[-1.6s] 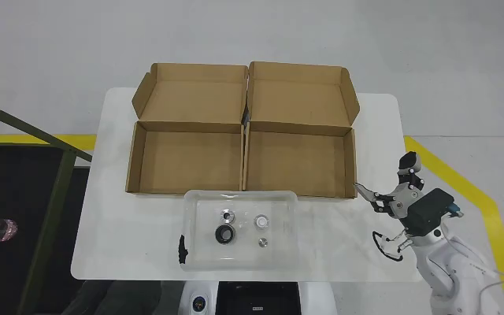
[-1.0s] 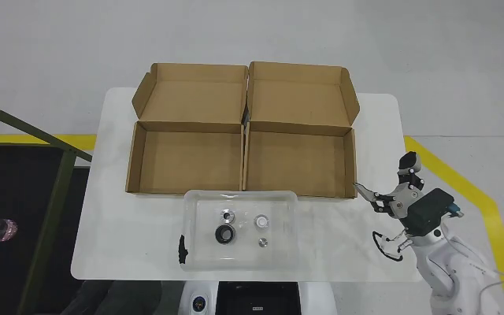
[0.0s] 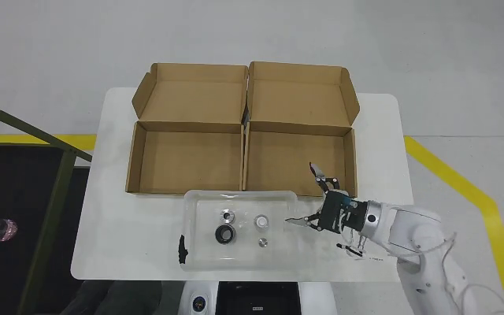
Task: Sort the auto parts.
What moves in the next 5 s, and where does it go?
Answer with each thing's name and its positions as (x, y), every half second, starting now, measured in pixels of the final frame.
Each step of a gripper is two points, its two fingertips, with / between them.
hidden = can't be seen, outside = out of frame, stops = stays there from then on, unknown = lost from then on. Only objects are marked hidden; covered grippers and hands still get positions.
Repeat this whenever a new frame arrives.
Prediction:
white plastic bottle: (261, 222) (261, 222) (261, 222) (261, 222) (261, 222) (261, 219) (261, 205) (261, 191) (261, 178) (261, 164) (263, 152)
robot's right gripper: (286, 223)/(306, 166) (264, 239)/(272, 181) (255, 253)/(256, 196) (256, 256)/(256, 201) (255, 237)/(255, 211) (252, 231)/(252, 214) (246, 230)/(246, 211) (247, 209)/(249, 188) (255, 191)/(259, 167) (254, 173)/(258, 152) (256, 155)/(262, 137)

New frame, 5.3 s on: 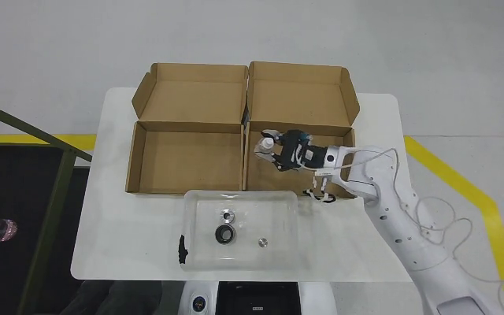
robot's right gripper: (256, 152)/(261, 136) (257, 147)/(263, 133) (257, 147)/(263, 134) (255, 158)/(274, 121) (257, 179)/(279, 125) (261, 222)/(269, 161) (262, 244)/(261, 186) (262, 257)/(256, 202) (265, 261)/(258, 209) (266, 261)/(258, 211) (261, 248)/(258, 231)

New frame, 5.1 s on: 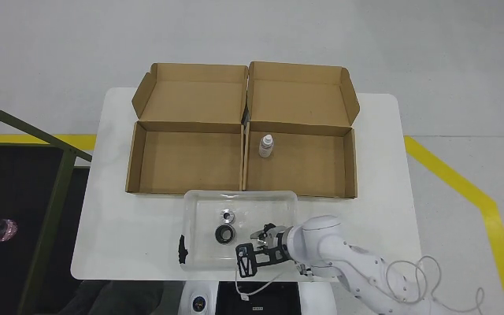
small silver-capped bottle: (261, 243) (249, 238) (238, 222) (242, 196) (263, 173) (277, 160) (280, 158) (286, 156) hidden hidden hidden
robot's right gripper: (259, 246)/(257, 236) (246, 240)/(244, 232) (231, 232)/(231, 224) (236, 199)/(236, 190) (258, 178)/(260, 169) (271, 162)/(273, 153) (272, 162)/(274, 154) (281, 160)/(283, 153) (285, 158)/(286, 152) (283, 158)/(285, 150) (275, 163)/(283, 142)

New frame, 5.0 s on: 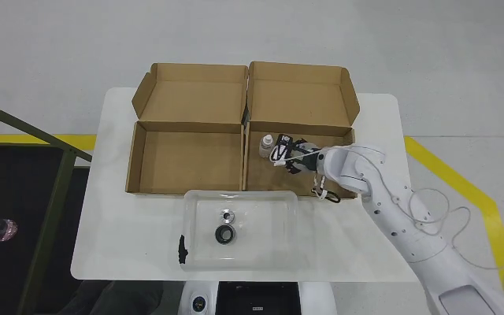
silver metal bushing: (228, 216) (228, 216) (228, 216) (228, 216) (228, 216) (228, 216) (228, 216) (227, 216) (224, 217) (218, 219) (212, 215)
robot's right gripper: (275, 163)/(283, 142) (271, 171)/(280, 144) (256, 197)/(263, 161) (237, 218)/(238, 185) (231, 224)/(231, 197) (232, 223)/(231, 198) (230, 225)/(229, 200) (228, 227)/(226, 202) (224, 225)/(223, 208) (216, 226)/(215, 211) (208, 224)/(207, 208)

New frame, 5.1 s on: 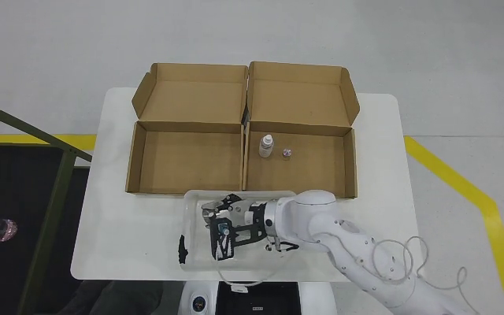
silver metal bushing: (210, 214) (215, 202) (218, 187) (220, 173) (220, 162) (220, 150) stops
robot's right gripper: (207, 223)/(206, 207) (211, 208)/(211, 191) (215, 193)/(217, 176) (212, 182)/(214, 165) (209, 166)/(211, 150) (215, 156)/(217, 142) (216, 155)/(217, 142) (217, 156)/(218, 144) (217, 161)/(219, 140) (200, 169)/(201, 143) (196, 196)/(196, 166)

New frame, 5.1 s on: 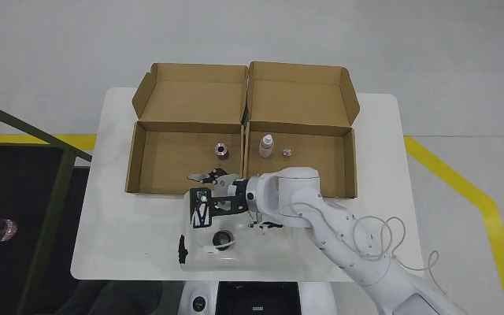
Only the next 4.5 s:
black ring bearing: (223, 240) (223, 240) (223, 240) (223, 240) (223, 240) (218, 239) (209, 238) (204, 228) (200, 219) (199, 206)
robot's right gripper: (194, 205)/(194, 174) (202, 236)/(199, 203) (211, 255)/(206, 219) (219, 259)/(215, 222) (221, 256)/(217, 222) (216, 251)/(213, 229) (209, 249)/(206, 226) (203, 240)/(200, 215) (198, 231)/(196, 204) (197, 214)/(196, 186)

